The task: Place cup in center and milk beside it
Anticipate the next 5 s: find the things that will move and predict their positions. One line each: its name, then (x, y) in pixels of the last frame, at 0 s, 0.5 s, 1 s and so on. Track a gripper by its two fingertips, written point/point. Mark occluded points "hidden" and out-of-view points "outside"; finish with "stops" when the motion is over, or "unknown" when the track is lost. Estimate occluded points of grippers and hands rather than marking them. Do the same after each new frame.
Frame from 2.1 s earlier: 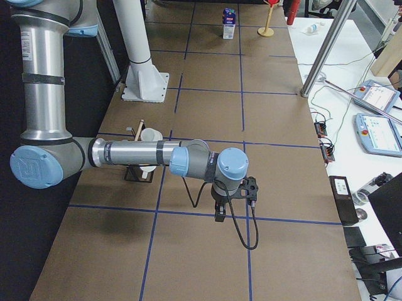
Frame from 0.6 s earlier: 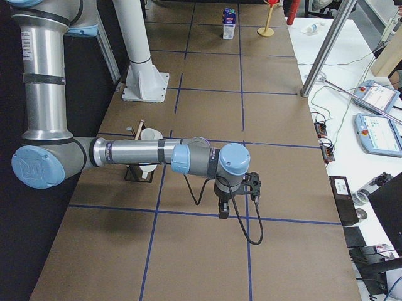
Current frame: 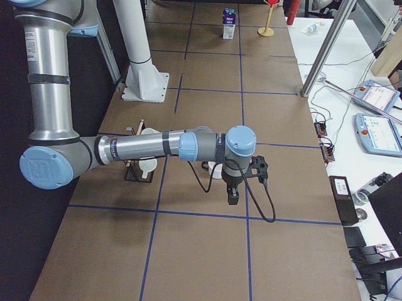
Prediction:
white cup with dark handle: (217, 167) (217, 167) (217, 167) (217, 167) (217, 167) (218, 163) (220, 158) (222, 153) (227, 129) (232, 106) (236, 87)
robot's right gripper: (228, 179)/(230, 201) (225, 166)/(225, 186) (221, 157)/(221, 174) (223, 158)/(222, 174) (222, 161)/(221, 178) (220, 164)/(219, 179) (219, 167)/(219, 172) (223, 159)/(223, 160) (230, 133)/(230, 134) (230, 101)/(230, 102) (234, 89)/(234, 90)

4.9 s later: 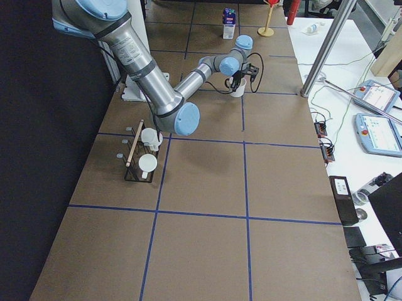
robot's left gripper: outside outside outside outside outside outside outside/(231, 5) (230, 4)/(231, 9) (230, 8)/(231, 14) (232, 11)/(233, 17) (233, 14)/(233, 18)
robot's right gripper: (234, 91)/(234, 91) (230, 88)/(230, 89) (228, 90)/(228, 91) (232, 87)/(228, 94) (239, 80)/(234, 90) (243, 77)/(238, 89) (244, 77)/(240, 89) (244, 78)/(240, 91) (245, 79)/(241, 93) stops

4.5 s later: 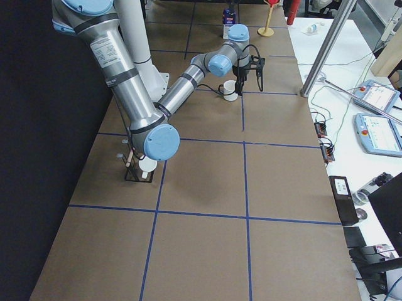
blue and white milk carton: (229, 24) (228, 22) (228, 19) (229, 20) (231, 34) (233, 46) (233, 57) (233, 68) (233, 72) stops
robot's left gripper: (232, 11)/(232, 17) (233, 14)/(234, 18) (231, 13)/(231, 16) (233, 6)/(233, 9) (237, 19)/(237, 22) (238, 43)/(239, 46) (237, 57)/(237, 60) (237, 63)/(238, 66) (237, 60)/(238, 66) (238, 54)/(241, 60) (237, 37)/(239, 44)
robot's right gripper: (244, 81)/(241, 95) (245, 81)/(241, 95) (245, 80)/(241, 94) (243, 86)/(241, 100) (239, 121)/(239, 138) (229, 160)/(231, 181) (229, 166)/(231, 186) (229, 166)/(231, 187) (230, 166)/(232, 187) (230, 167)/(232, 188) (229, 171)/(230, 192)

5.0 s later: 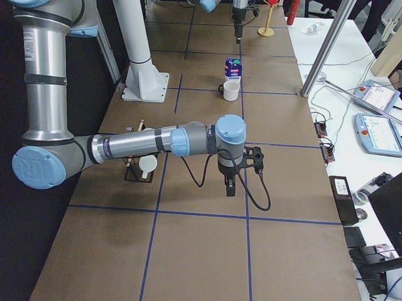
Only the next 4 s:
robot's left gripper: (237, 36)/(239, 43) (239, 17)/(239, 24) outside/(236, 5) outside outside stops
robot's right gripper: (228, 172)/(230, 193) (219, 188)/(219, 210) stops

